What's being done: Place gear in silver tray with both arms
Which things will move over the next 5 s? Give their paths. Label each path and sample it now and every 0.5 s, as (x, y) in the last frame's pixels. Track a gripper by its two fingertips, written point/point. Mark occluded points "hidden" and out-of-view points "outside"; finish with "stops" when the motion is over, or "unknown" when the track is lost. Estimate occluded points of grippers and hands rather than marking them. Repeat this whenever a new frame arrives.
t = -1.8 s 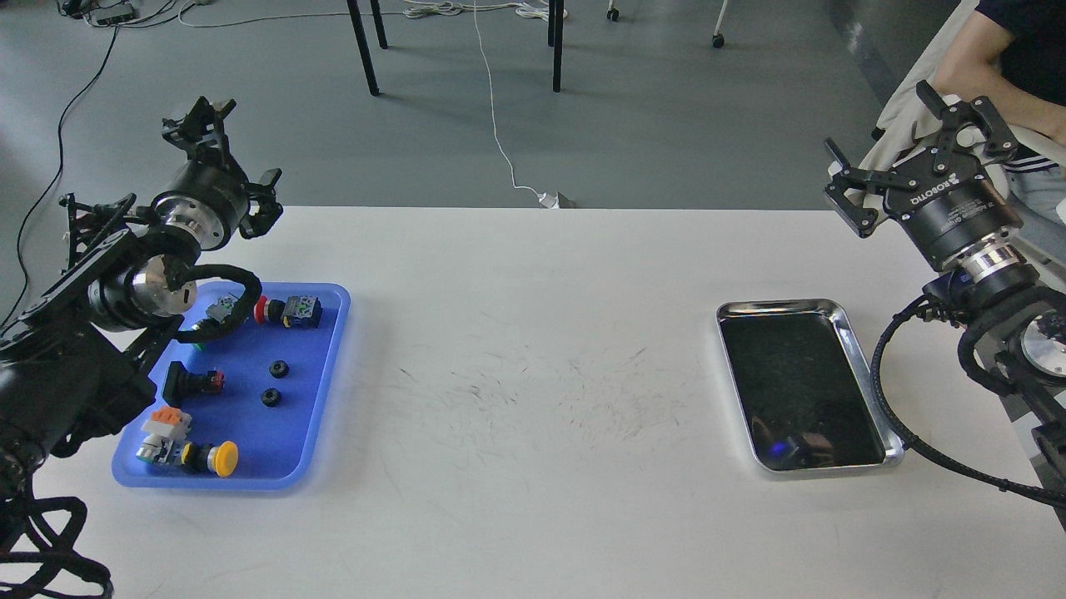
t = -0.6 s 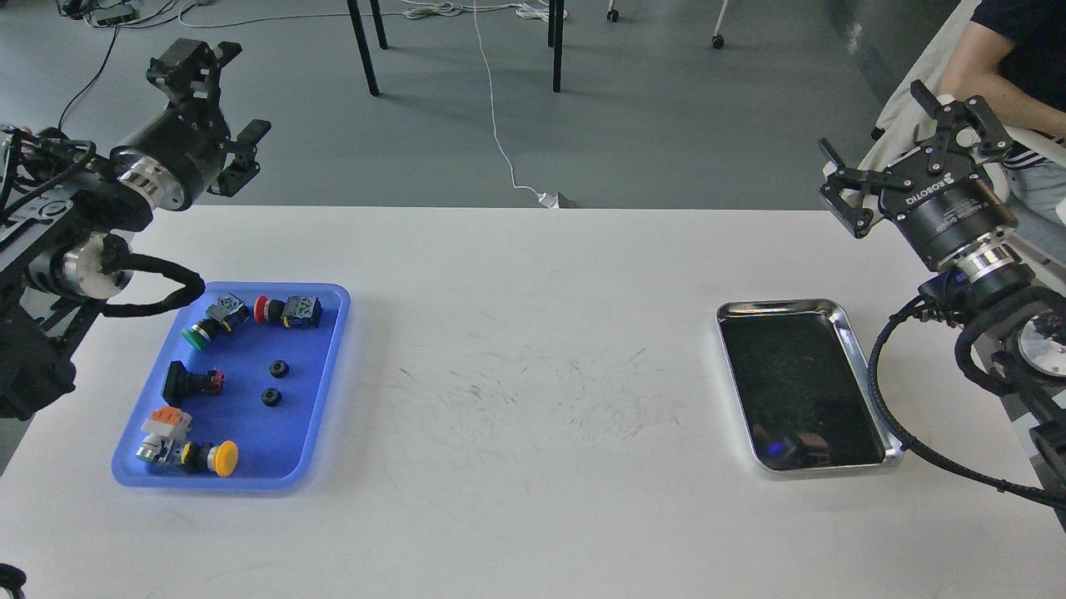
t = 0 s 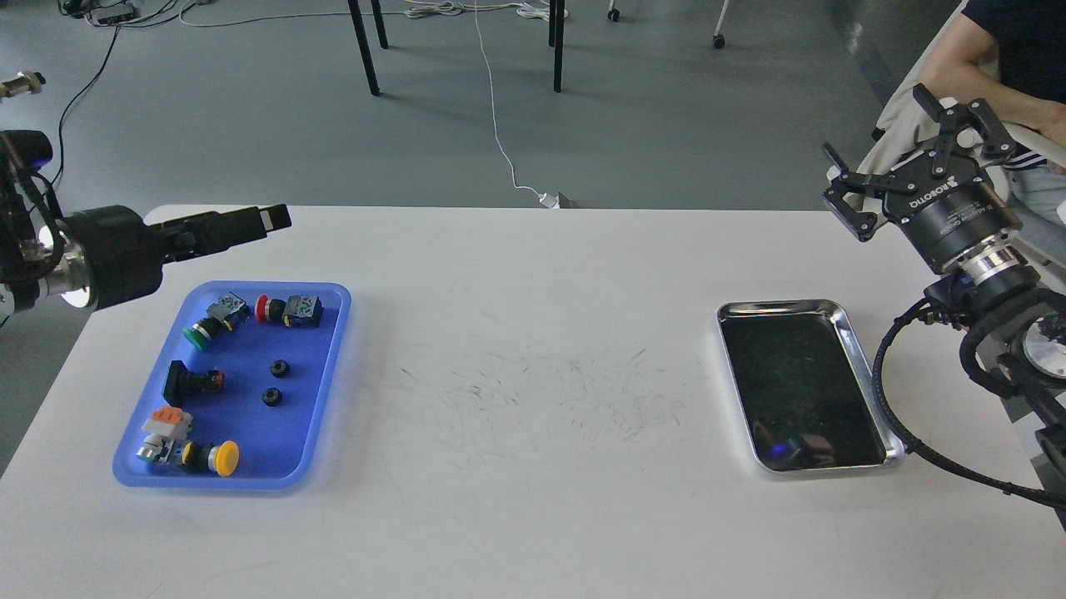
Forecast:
small black gear: (278, 368) hidden hidden (278, 368) (276, 362) (321, 314) (508, 320) (642, 385) hidden hidden (605, 404)
robot's left gripper: (281, 219)/(229, 230) (302, 325)/(245, 304) (313, 360)/(268, 342) (294, 371)/(265, 359) (278, 366)/(273, 364) (266, 293)/(260, 291) (542, 295)/(536, 292) (646, 389)/(640, 385) (639, 381)/(628, 373) (661, 389)/(605, 363) (560, 194)/(510, 216)
robot's right gripper: (914, 90)/(829, 143) (910, 94)/(827, 147) (913, 94)/(829, 147) (911, 98)/(828, 151) (910, 98)/(828, 151) (913, 93)/(830, 146) (935, 84)/(850, 140) (952, 95)/(867, 148) (952, 96)/(867, 149) (952, 86)/(867, 139) (904, 54)/(825, 122)

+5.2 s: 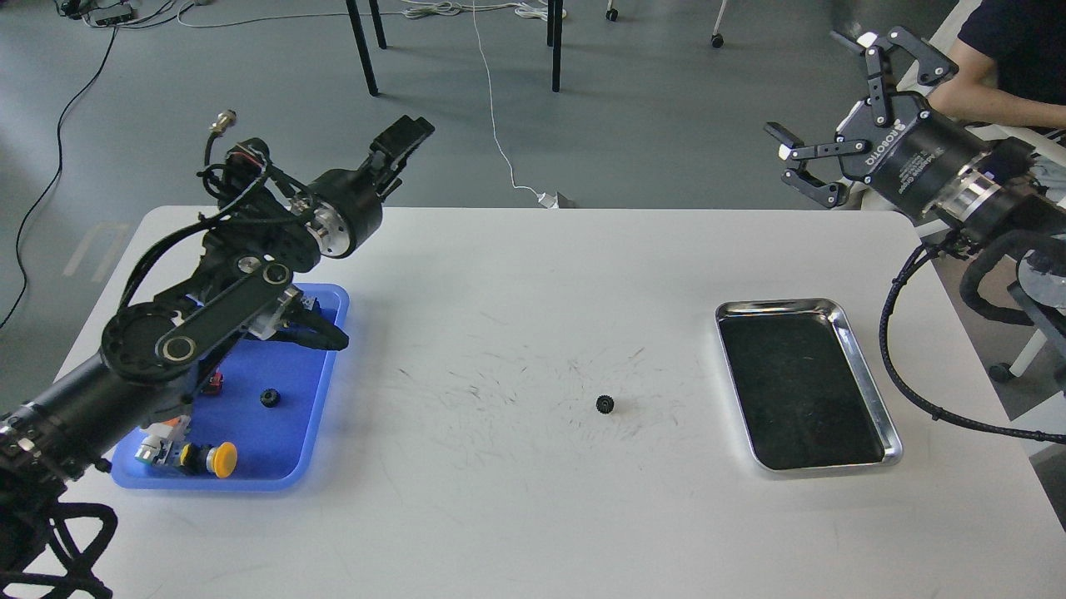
small black gear: (605, 404) (605, 404) (605, 404) (604, 404) (601, 404) (610, 388) (801, 308) (786, 338) (775, 346) stops
robot's left gripper: (397, 120)/(377, 175) (228, 124)/(243, 192) (222, 119)/(238, 186) (224, 132)/(239, 198) (224, 132)/(239, 198) (222, 131)/(237, 196) (227, 130)/(243, 196) (229, 127)/(244, 192) (227, 124)/(242, 190) (229, 100)/(235, 167) (288, 223)/(240, 248)
robot's right gripper: (804, 34)/(753, 122) (586, 266)/(648, 281) (591, 374)/(653, 361) (588, 411)/(642, 393) (596, 412)/(621, 403) (613, 388)/(614, 387) (804, 321)/(805, 321) (781, 350)/(784, 350) (749, 307)/(811, 320) outside/(826, 28) (970, 127)/(892, 178)

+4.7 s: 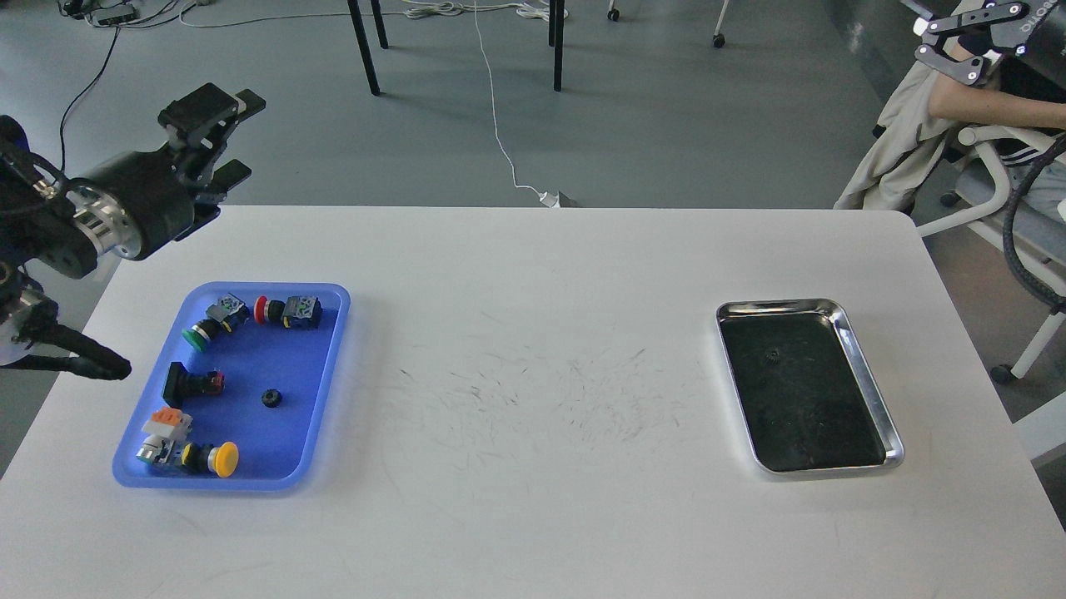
small black gear: (272, 396) hidden hidden hidden hidden (333, 246) (550, 350) (677, 421) (665, 426) hidden (660, 451)
robot's left gripper: (253, 103)/(242, 167) (304, 303)/(245, 294) (310, 380)/(259, 357) (288, 399)/(256, 383) (275, 396)/(272, 394) (322, 250)/(318, 248) (698, 357)/(694, 355) (661, 407)/(656, 404) (679, 445)/(657, 430) (687, 410)/(628, 385) (540, 201)/(489, 219)
robot's right gripper: outside (908, 195)/(839, 237) (884, 209)/(822, 255) (890, 207)/(827, 254) (891, 205)/(828, 252) (926, 179)/(858, 228) (1034, 157)/(955, 208) (1044, 158)/(963, 209) (1048, 155)/(967, 206) (967, 120)/(899, 184) (775, 114)/(772, 190)

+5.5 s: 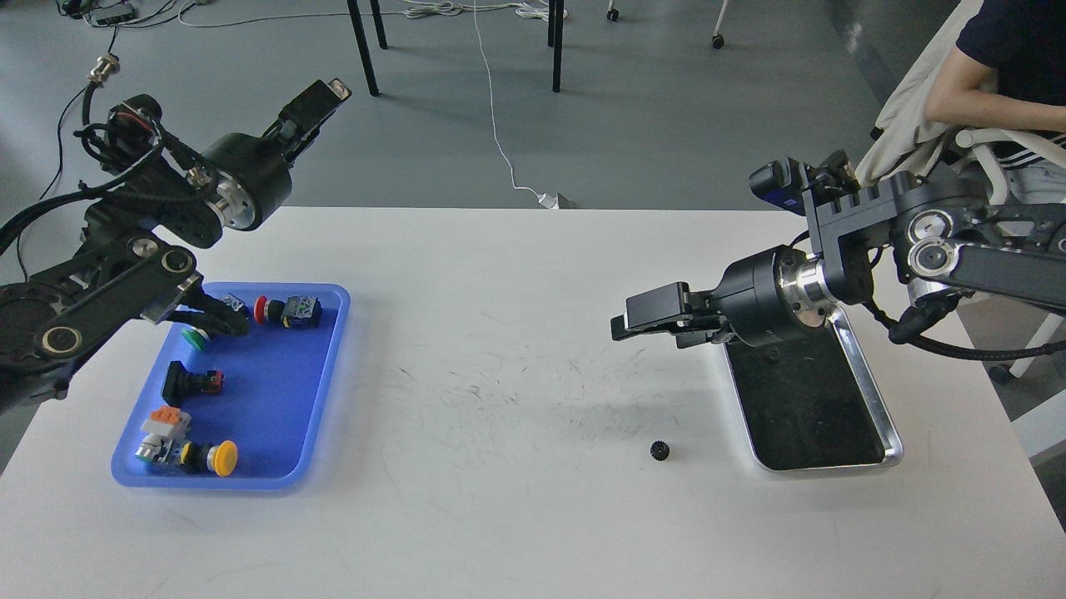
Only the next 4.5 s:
small black gear: (660, 451) (660, 451) (660, 451) (657, 436) (683, 390) (822, 343) (810, 381) (804, 400) stops
robot's left gripper: (338, 87)/(307, 134) (332, 75)/(301, 122) (334, 72)/(304, 119) (331, 68)/(301, 116) (329, 68)/(299, 115) (348, 71)/(318, 119) (348, 70)/(317, 116) (345, 68)/(313, 114) (321, 48)/(315, 112) (277, 82)/(310, 148)
robot's right gripper: (616, 315)/(675, 327) (625, 426)/(684, 405) (628, 462)/(680, 440) (657, 450)/(659, 449) (650, 348)/(651, 348) (812, 351)/(813, 351) (795, 396)/(796, 396) (763, 371)/(826, 368) outside/(803, 69) (812, 165)/(750, 212)

